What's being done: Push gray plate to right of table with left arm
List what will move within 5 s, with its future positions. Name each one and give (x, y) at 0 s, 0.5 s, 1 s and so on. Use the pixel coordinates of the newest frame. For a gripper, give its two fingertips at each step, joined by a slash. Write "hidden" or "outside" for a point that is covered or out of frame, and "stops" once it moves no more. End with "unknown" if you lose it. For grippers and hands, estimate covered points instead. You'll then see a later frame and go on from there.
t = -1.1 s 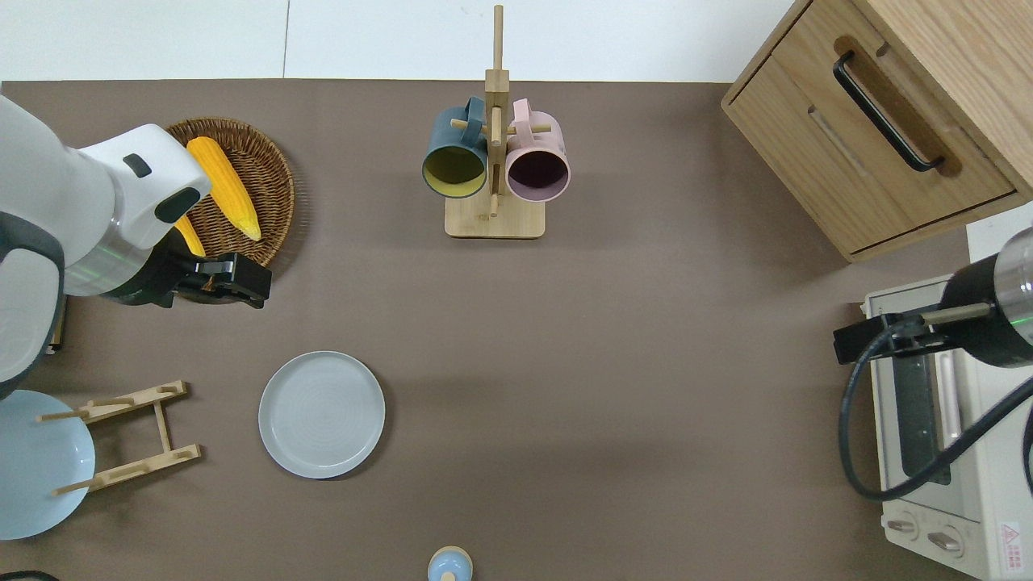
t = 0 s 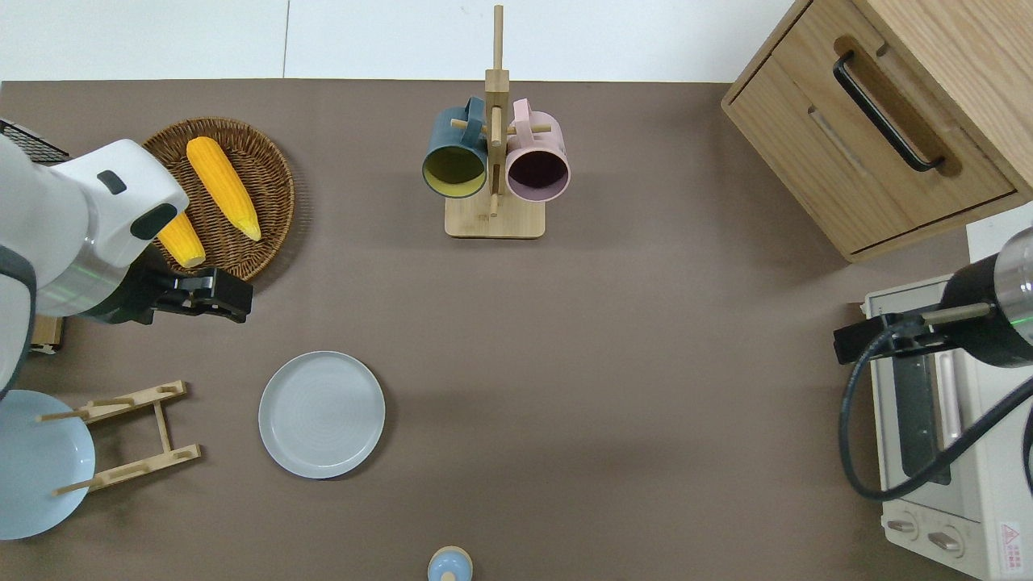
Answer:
gray plate: (321, 415) (321, 415) (321, 415) (321, 415) (321, 415) (321, 415) (321, 415) (321, 415) (321, 415) (354, 407) (417, 404)
robot's left gripper: (242, 310)/(156, 313) (222, 366)/(139, 368) (227, 426)/(155, 432) (249, 436)/(184, 442) (270, 432)/(211, 440) (280, 425)/(223, 435) (287, 423)/(245, 431) (269, 426)/(268, 427) (269, 426)/(268, 426) (295, 422)/(295, 422) (362, 425)/(361, 425)

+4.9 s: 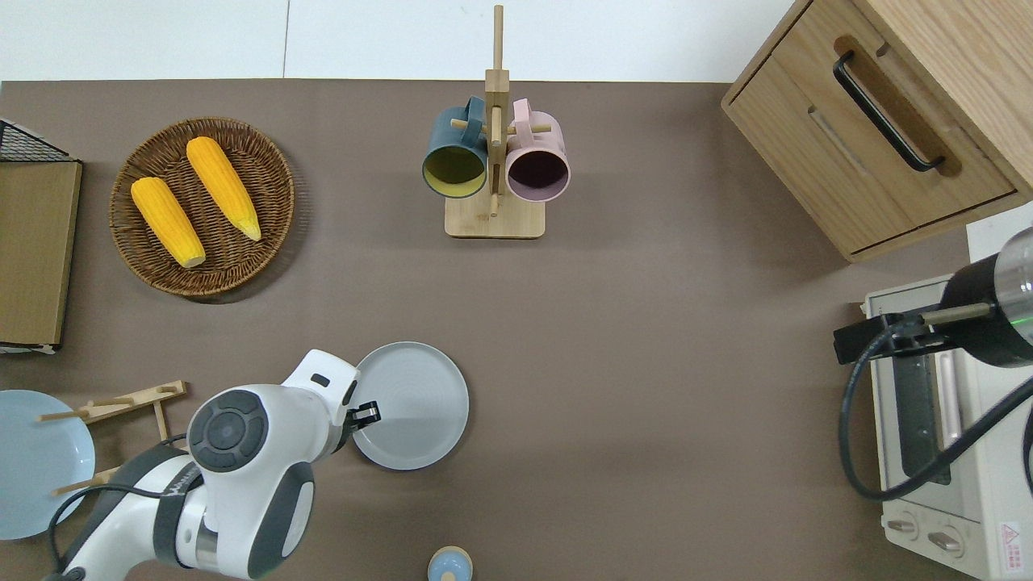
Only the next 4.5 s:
gray plate: (407, 405) (481, 396) (519, 388) (555, 380) (573, 378) stops
robot's left gripper: (351, 425)/(351, 425) (428, 423)/(428, 423) (485, 414)/(484, 414) (525, 413)/(524, 413) (538, 404)/(518, 418) (539, 392)/(490, 420) (481, 384)/(420, 402) (369, 353)/(300, 360) (294, 325)/(215, 331) (250, 304)/(167, 306)

